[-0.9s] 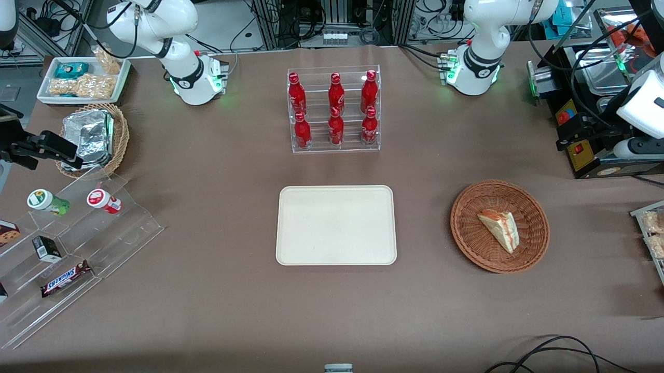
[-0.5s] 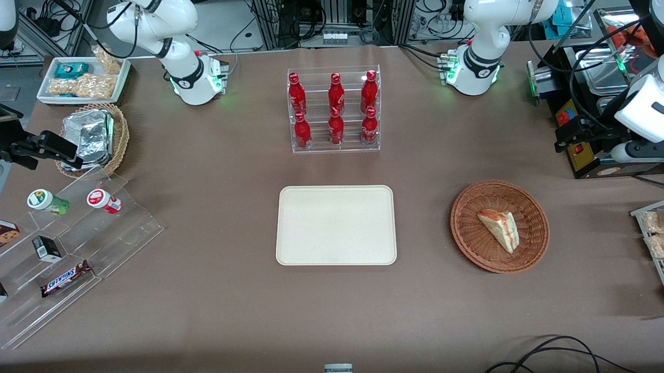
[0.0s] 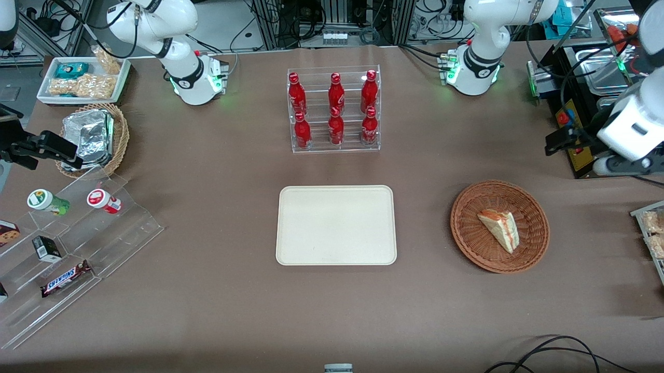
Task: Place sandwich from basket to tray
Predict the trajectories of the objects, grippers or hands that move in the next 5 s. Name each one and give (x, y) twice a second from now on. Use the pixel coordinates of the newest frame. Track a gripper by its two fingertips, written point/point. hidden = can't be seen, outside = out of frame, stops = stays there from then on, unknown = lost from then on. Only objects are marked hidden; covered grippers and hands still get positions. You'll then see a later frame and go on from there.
triangular sandwich: (500, 229) (500, 229) (500, 229) (500, 229) (500, 228) (488, 223) (420, 223) (352, 223) (342, 225) stops
gripper: (548, 152)/(589, 151) (518, 188)/(552, 186) (503, 211)/(529, 200) (499, 224)/(517, 204) (500, 225)/(509, 213) (494, 216)/(497, 213) (414, 220)/(418, 218) (350, 210)/(354, 209) (341, 213)/(345, 213) (331, 216)/(351, 212) (363, 194)/(396, 184)

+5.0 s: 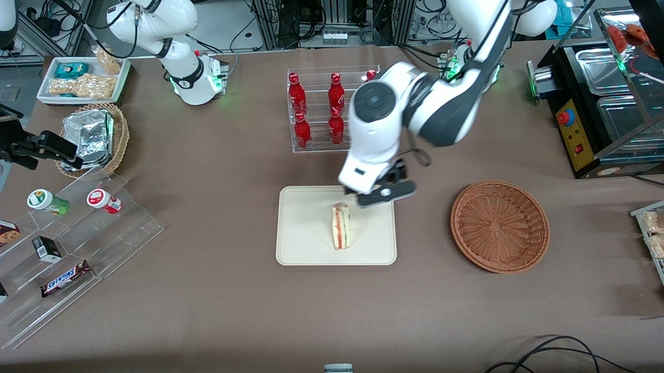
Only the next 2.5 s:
gripper: (358, 195)/(391, 186) (422, 201)/(454, 188) (475, 182)/(511, 171) (504, 167)/(541, 157) (533, 157)/(574, 151) (551, 152)/(594, 152)

